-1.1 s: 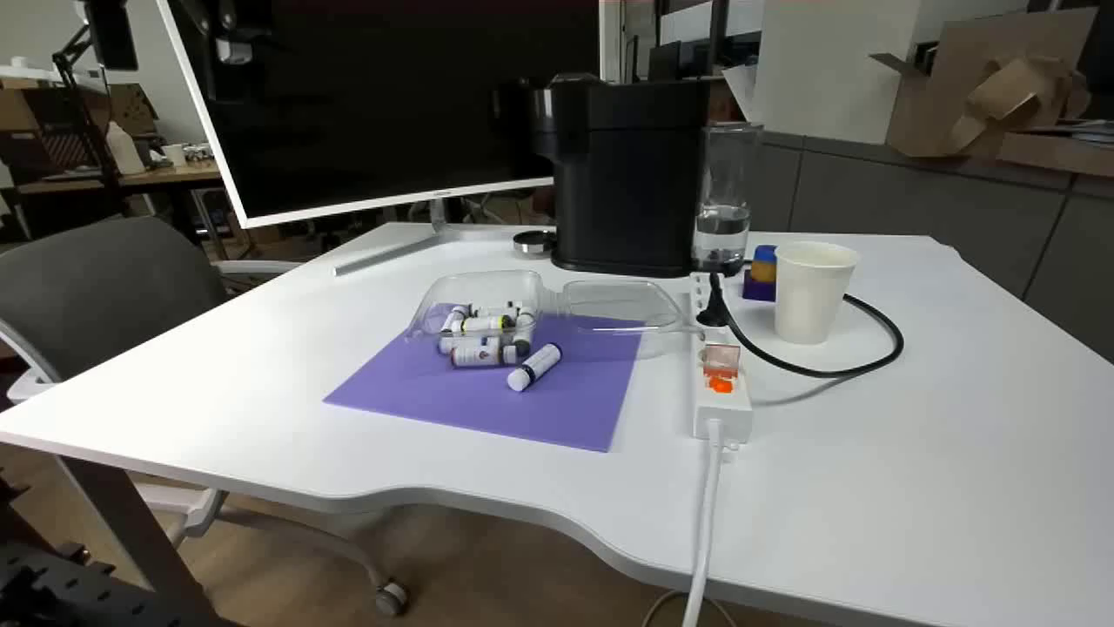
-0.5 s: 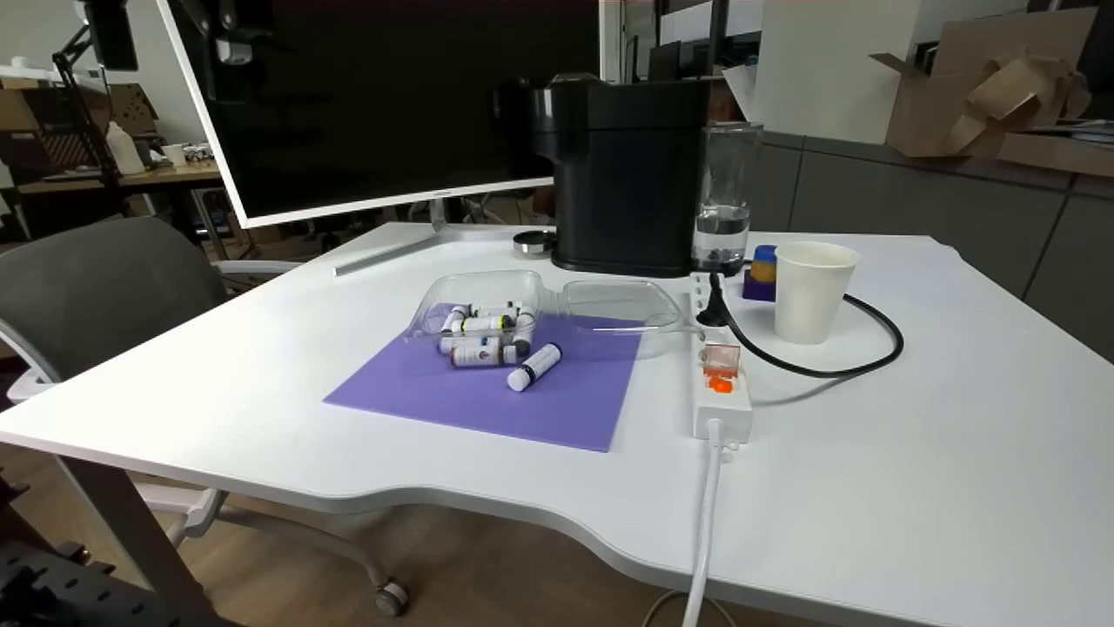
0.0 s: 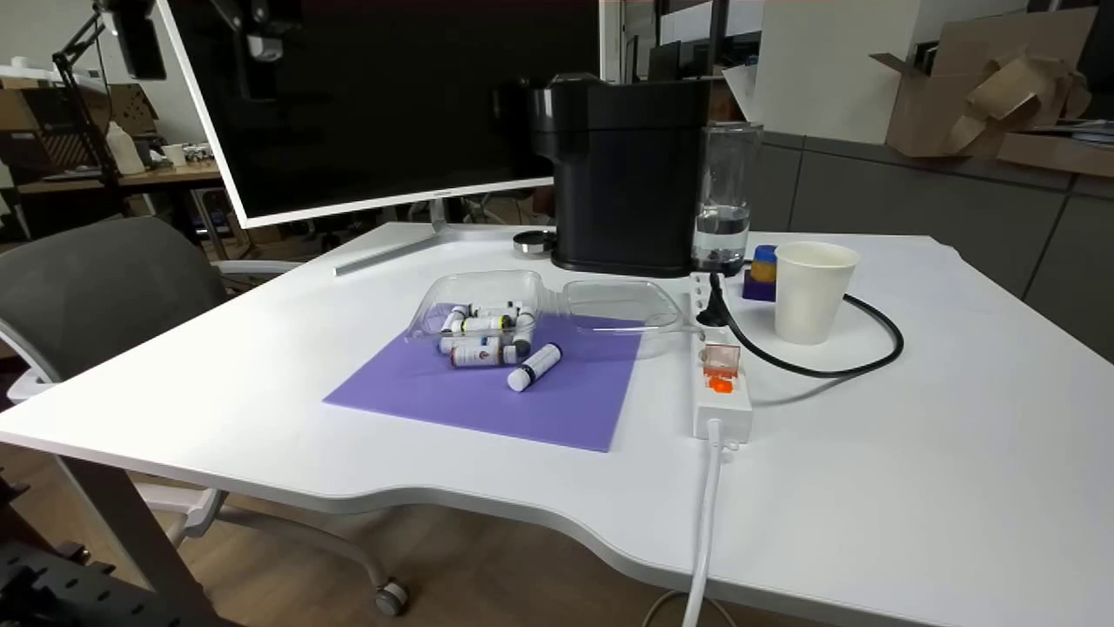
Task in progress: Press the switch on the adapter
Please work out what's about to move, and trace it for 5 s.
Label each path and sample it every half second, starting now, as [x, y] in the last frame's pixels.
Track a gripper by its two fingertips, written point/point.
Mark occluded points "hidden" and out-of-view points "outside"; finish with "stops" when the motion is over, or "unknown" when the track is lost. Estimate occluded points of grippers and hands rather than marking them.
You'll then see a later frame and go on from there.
gripper: [262, 96]/[158, 79] [480, 77]/[375, 83] [732, 84]/[610, 96] [757, 96]/[636, 109] [791, 164]/[695, 177] [769, 252]/[738, 255] [738, 302]/[738, 302] [734, 316]/[734, 316] [720, 327]/[720, 327] [718, 345]/[717, 345] [725, 370]/[725, 370]

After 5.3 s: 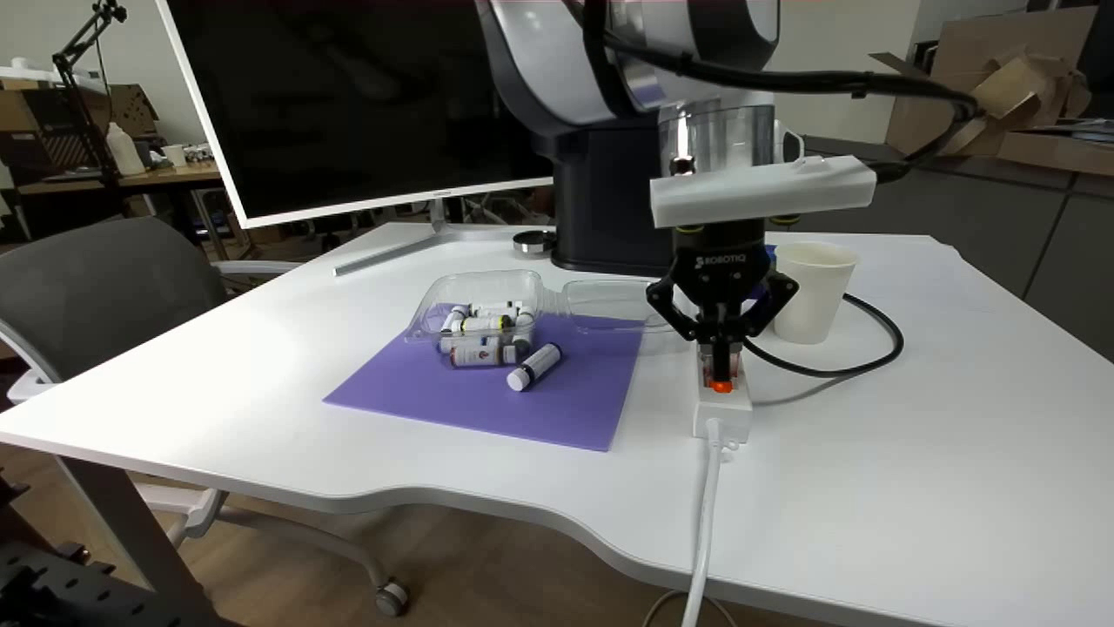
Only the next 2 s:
gripper: [724, 377]/[723, 377] [724, 380]/[723, 380] [723, 381]/[722, 381] [713, 379]/[713, 379] [660, 353]/[639, 354]

